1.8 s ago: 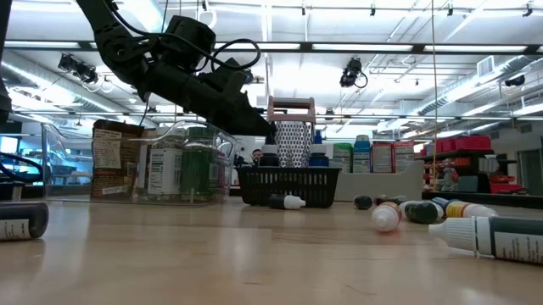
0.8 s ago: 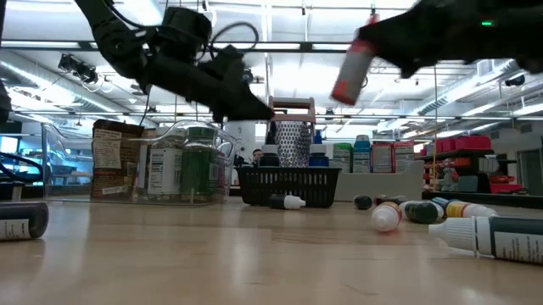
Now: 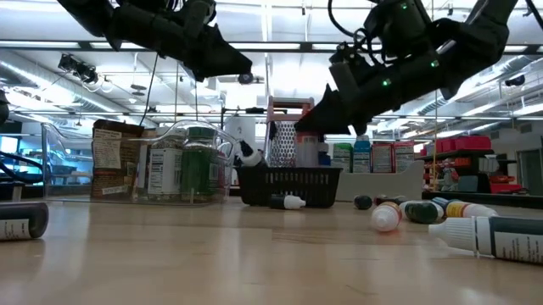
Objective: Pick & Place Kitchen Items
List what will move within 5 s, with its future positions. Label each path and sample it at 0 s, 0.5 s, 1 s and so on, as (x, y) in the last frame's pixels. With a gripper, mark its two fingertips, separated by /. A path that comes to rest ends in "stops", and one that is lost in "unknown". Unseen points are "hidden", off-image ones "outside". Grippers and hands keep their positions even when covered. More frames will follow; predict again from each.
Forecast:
red squeeze bottle: (307, 152) (317, 163) (321, 163) (326, 164) (332, 164) (332, 164) (332, 164) (330, 164) (329, 164) (326, 164) (322, 164)
black squeeze bottle: (260, 171) (287, 180) (287, 180) (287, 181) (288, 183) (288, 184) (288, 184) (287, 186) (286, 181) (286, 156) (284, 110)
robot's left gripper: (249, 69)/(250, 64) (246, 76)/(248, 71) (246, 78)/(246, 74) (268, 79)/(266, 77) (306, 104)/(306, 104) (295, 142)/(292, 151) (291, 161)/(282, 165) (291, 191)/(282, 197) (287, 192)/(280, 195) (290, 150)/(285, 152) (293, 111)/(288, 111)
robot's right gripper: (296, 127)/(300, 131) (309, 153)/(313, 155) (309, 153)/(315, 157) (316, 119)/(318, 126) (332, 132)/(333, 137) (334, 137)/(336, 140) (335, 138)/(337, 141) (334, 138)/(336, 141) (334, 137)/(336, 141) (334, 137)/(336, 141) (325, 125)/(326, 127)

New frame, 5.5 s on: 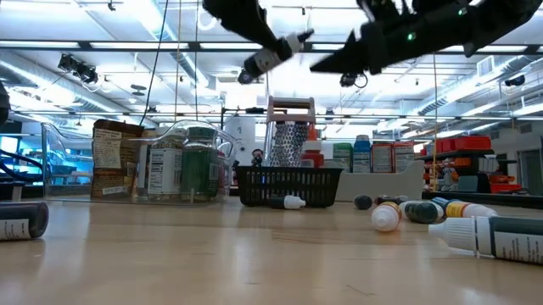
red squeeze bottle: (312, 164) (312, 164) (312, 164) (312, 164) (312, 164) (312, 164) (312, 164) (311, 164) (308, 164) (300, 164) (303, 164)
black squeeze bottle: (273, 56) (287, 43) (289, 42) (291, 41) (291, 52) (285, 101) (283, 148) (271, 162) (258, 166) stops
black plastic basket: (288, 186) (288, 186) (288, 186) (288, 186) (288, 186) (288, 186) (288, 186) (288, 186) (286, 186) (277, 186) (277, 186)
robot's left gripper: (280, 50)/(277, 49) (290, 40)/(287, 36) (294, 36)/(292, 31) (298, 30)/(297, 24) (297, 32)/(298, 24) outside (259, 9)/outside stops
robot's right gripper: (310, 72)/(314, 72) (303, 36)/(305, 42) (303, 16)/(306, 24) (304, 17)/(305, 21) (303, 25)/(304, 29) (295, 65)/(297, 69) (277, 120)/(280, 121) (266, 126)/(269, 130) (251, 141)/(254, 143) (248, 150)/(254, 152) (266, 109)/(270, 115)

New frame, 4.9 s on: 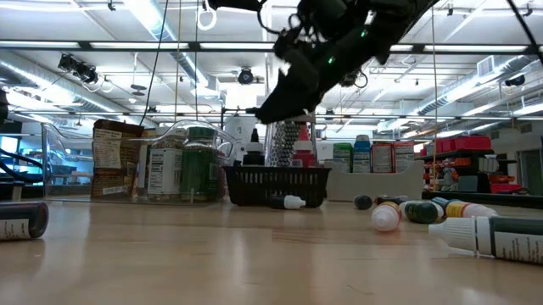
dark purple dropper bottle: (12, 221) (12, 221) (12, 221) (12, 221) (9, 220) (6, 219) (3, 219) (146, 185) (253, 152) (275, 156) hidden
robot's left gripper: (260, 9)/outside (253, 8)/outside (220, 18)/outside outside (111, 128)/(71, 102) (48, 194)/outside (43, 233)/outside (179, 187)/(165, 196) (281, 130)/(281, 137) (283, 143)/(284, 147) (274, 60)/(277, 59)
robot's right gripper: (256, 120)/(261, 125) (322, 48)/(319, 61) (339, 47)/(341, 57) (347, 73)/(349, 83) (354, 69)/(351, 84) (354, 68)/(350, 83) (346, 56)/(343, 72) (345, 54)/(342, 70) (345, 54)/(342, 69) (345, 55)/(342, 69) (340, 62)/(342, 71)

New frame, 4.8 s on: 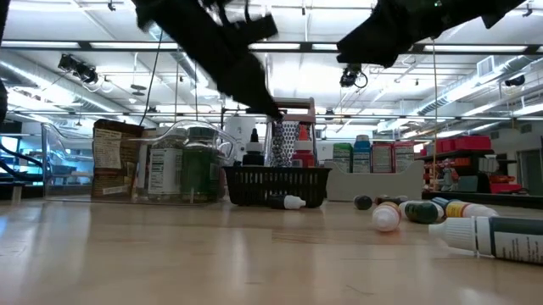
brown dropper bottle: (391, 202) (391, 202) (391, 202) (394, 202) (398, 202) (382, 180) (340, 126) (290, 68) (287, 110) (278, 149) hidden
robot's left gripper: (277, 114)/(280, 117) (260, 7)/(261, 1) (253, 12)/(254, 6) (253, 13)/(254, 7) (253, 14)/(253, 9) (253, 14)/(253, 9) (253, 14)/(253, 9) (253, 14)/(253, 9) (252, 14)/(253, 9) (252, 15)/(253, 9) (248, 28)/(247, 23)
robot's right gripper: (337, 48)/(337, 60) (353, 98)/(360, 106) (370, 171)/(381, 173) (374, 195)/(388, 197) (392, 202)/(404, 203) (394, 202)/(400, 203) (346, 170)/(348, 175) (281, 57)/(281, 64) (278, 95)/(280, 97) (270, 117)/(274, 119) (281, 80)/(280, 87)

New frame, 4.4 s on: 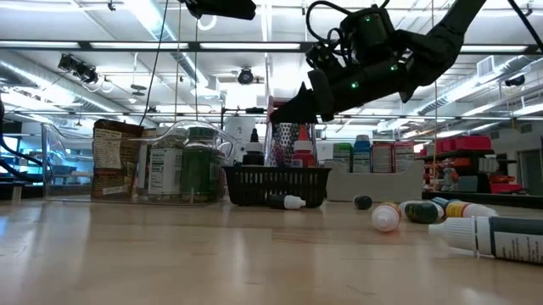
dark dropper bottle with white cap: (287, 202) (287, 202) (287, 202) (287, 202) (287, 202) (280, 202) (271, 202) (264, 202) (260, 202) (260, 202) (269, 196)
clear plastic bin of spices: (139, 164) (139, 164) (139, 164) (139, 164) (139, 164) (139, 164) (137, 164) (134, 164) (131, 164) (126, 164) (125, 164)
robot's left gripper: (252, 15)/(253, 9) (251, 20)/(251, 15) (247, 40)/(244, 33) (254, 51)/(250, 45) (295, 134)/(290, 141) (294, 188)/(288, 200) (290, 197)/(285, 207) (283, 174)/(285, 181) (263, 181)/(277, 185) (256, 191)/(267, 196) (257, 206)/(264, 209)
robot's right gripper: (271, 117)/(273, 119) (272, 85)/(273, 91) (340, 114)/(336, 123) (351, 132)/(349, 140) stops

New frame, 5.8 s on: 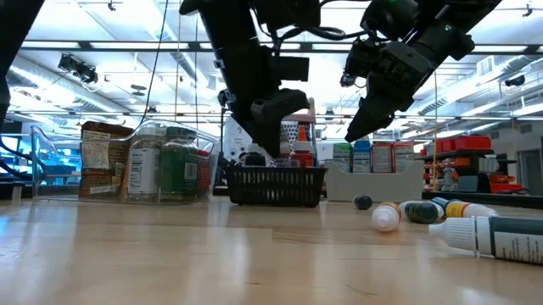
black dropper bottle: (363, 202) (363, 202) (363, 202) (363, 202) (362, 202) (361, 202) (351, 202) (288, 119) (277, 113) hidden hidden
robot's left gripper: (270, 151)/(274, 154) (262, 154)/(269, 160) (238, 80)/(247, 86) (209, 34)/(219, 37) stops
robot's right gripper: (351, 132)/(348, 140) (350, 132)/(347, 139) (346, 132)/(344, 139) (362, 158)/(373, 163) (357, 189)/(369, 194) (357, 211)/(367, 213) (347, 207)/(353, 210) (288, 121)/(288, 131) (271, 112)/(274, 112) (276, 125)/(280, 124) (289, 117)/(291, 115)

